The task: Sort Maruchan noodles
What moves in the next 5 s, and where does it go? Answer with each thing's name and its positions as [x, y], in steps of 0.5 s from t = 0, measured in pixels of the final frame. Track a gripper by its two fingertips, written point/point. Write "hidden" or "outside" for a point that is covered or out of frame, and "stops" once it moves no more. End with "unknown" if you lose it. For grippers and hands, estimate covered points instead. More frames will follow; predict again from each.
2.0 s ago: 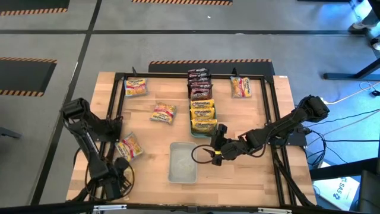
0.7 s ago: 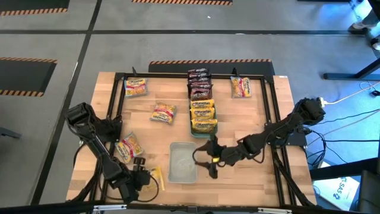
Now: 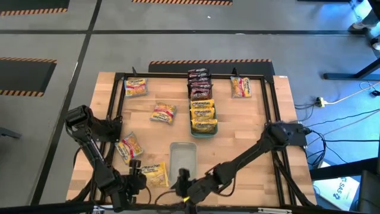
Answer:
yellow Maruchan noodle packet: [154, 175] [154, 175] [154, 175] [159, 178] [163, 186] [164, 185] [165, 184] [165, 184] [171, 176] [178, 166] [188, 152]
translucent gray plastic bin: [183, 162] [183, 162] [182, 155] stops
robot's left gripper: [146, 176]/[145, 184] [150, 174]/[149, 182] [151, 177]/[151, 185] [153, 183]/[152, 191] [157, 195]/[154, 204] [148, 188]/[146, 196] [156, 188]/[154, 196] [155, 189]/[153, 196] [146, 190]/[143, 198] [157, 159]/[156, 170] [163, 133]/[163, 143]
robot's right gripper: [173, 205]/[172, 190] [178, 202]/[179, 188] [178, 190]/[180, 177] [176, 204]/[181, 192] [173, 197]/[181, 191] [167, 195]/[175, 190] [164, 192]/[171, 187] [165, 190]/[168, 187] [166, 195]/[168, 191] [178, 177]/[179, 172] [201, 151]/[204, 146]

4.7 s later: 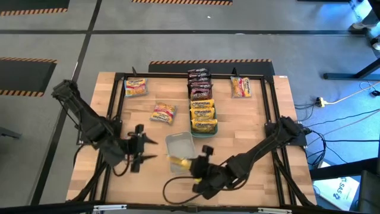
yellow Maruchan noodle packet: [181, 162] [192, 146] [202, 130] [197, 126] [192, 122] [187, 122] [185, 120] [185, 119] [184, 119] [184, 120] [188, 121]
robot's left gripper: [159, 144]/[158, 156] [169, 133]/[169, 143] [178, 121]/[179, 130] [184, 120]/[183, 130] [189, 121]/[188, 131] [189, 121]/[189, 129] [185, 119]/[185, 125] [183, 119]/[183, 125] stops
robot's right gripper: [187, 167]/[189, 161] [210, 143]/[212, 138] [205, 136]/[206, 132] [198, 131]/[199, 126] [194, 128]/[195, 124] [189, 128]/[190, 123] [192, 133]/[195, 121] [192, 123]/[195, 111] [183, 125]/[185, 113] [181, 127]/[183, 118] [183, 124]/[183, 120]

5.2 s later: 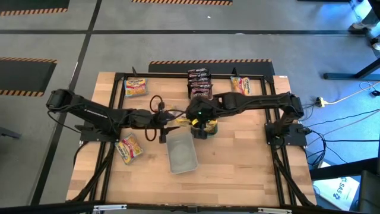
yellow Maruchan noodle packet: [190, 121] [196, 124] [202, 127] [203, 128] stops
translucent gray plastic bin: [182, 153] [182, 153] [182, 153] [182, 153] [182, 153] [182, 153] [183, 154] [189, 157] [199, 160] [205, 160] [204, 159]
robot's left gripper: [180, 119]/[181, 127] [177, 121]/[178, 129] [178, 119]/[178, 127] [178, 119]/[178, 127] [178, 119]/[178, 127] [161, 118]/[163, 125] [163, 136]/[164, 143] [174, 147]/[173, 154] [189, 149]/[189, 156] [188, 144]/[188, 151] [169, 116]/[170, 123]
robot's right gripper: [190, 124]/[190, 120] [201, 130]/[201, 126] [202, 133]/[202, 130] [202, 133]/[203, 129] [202, 133]/[204, 122] [207, 149]/[207, 138] [202, 155]/[202, 152] [200, 162]/[200, 162] [213, 161]/[213, 161] [226, 150]/[226, 150] [223, 144]/[223, 144]

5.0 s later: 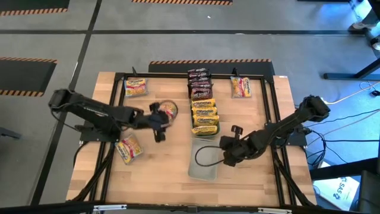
pink and yellow noodle packet: [163, 113] [163, 114] [162, 126] [162, 140] [160, 140] [160, 145] [160, 145] [161, 140] [163, 134] stops
robot's left gripper: [170, 118]/[171, 125] [162, 99]/[165, 104] [152, 115]/[156, 120] [155, 121]/[157, 127] [154, 128]/[154, 134] [154, 127]/[155, 133] [157, 125]/[158, 131] [154, 132]/[155, 137] [153, 134]/[153, 140] [158, 127]/[159, 133] [156, 130]/[157, 136]
robot's right gripper: [223, 144]/[224, 144] [215, 146]/[215, 146] [215, 145]/[215, 145] [215, 145]/[215, 145] [188, 151]/[188, 151] [166, 146]/[166, 146] [169, 152]/[169, 147] [170, 143]/[170, 137] [169, 134]/[169, 128] [169, 132]/[171, 127] [166, 134]/[172, 126]

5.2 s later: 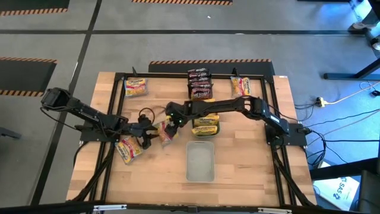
yellow Maruchan noodle packet: [205, 130] [205, 130] [205, 130] [205, 130] [205, 130] [205, 130] hidden [205, 129] [206, 126] [206, 123] [206, 122]
pink and yellow noodle packet: [166, 132] [163, 135] [164, 137] [166, 136] [175, 135] [192, 137] [203, 145] [204, 145] [204, 140] [204, 135] [204, 134]
robot's right gripper: [167, 131]/[174, 124] [165, 134]/[172, 128] [159, 138]/[165, 133] [160, 138]/[164, 136] [164, 133]/[166, 130] [189, 142]/[190, 138] [199, 153]/[198, 148] [201, 153]/[200, 149] [200, 151]/[199, 144] [203, 145]/[202, 134] [204, 143]/[203, 133]

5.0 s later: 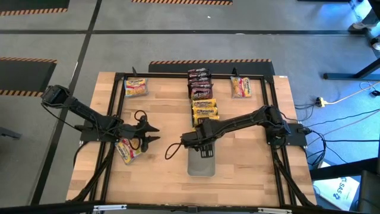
pink and yellow noodle packet: [129, 148] [129, 148] [129, 148] [129, 148] [130, 149] [130, 150] [144, 156] [148, 155] stops
robot's left gripper: [160, 131]/[161, 138] [162, 133]/[162, 140] [143, 140]/[145, 146] [129, 147]/[133, 152] [142, 155]/[143, 161] [130, 148]/[134, 153] [147, 155]/[146, 162] [143, 153]/[143, 161] [134, 155]/[137, 160] [133, 152]/[137, 157] [134, 154]/[138, 159]
robot's right gripper: [204, 143]/[203, 133] [197, 152]/[195, 143] [171, 155]/[169, 147] [159, 155]/[158, 148] [159, 156]/[159, 148] [158, 155]/[158, 148] stops

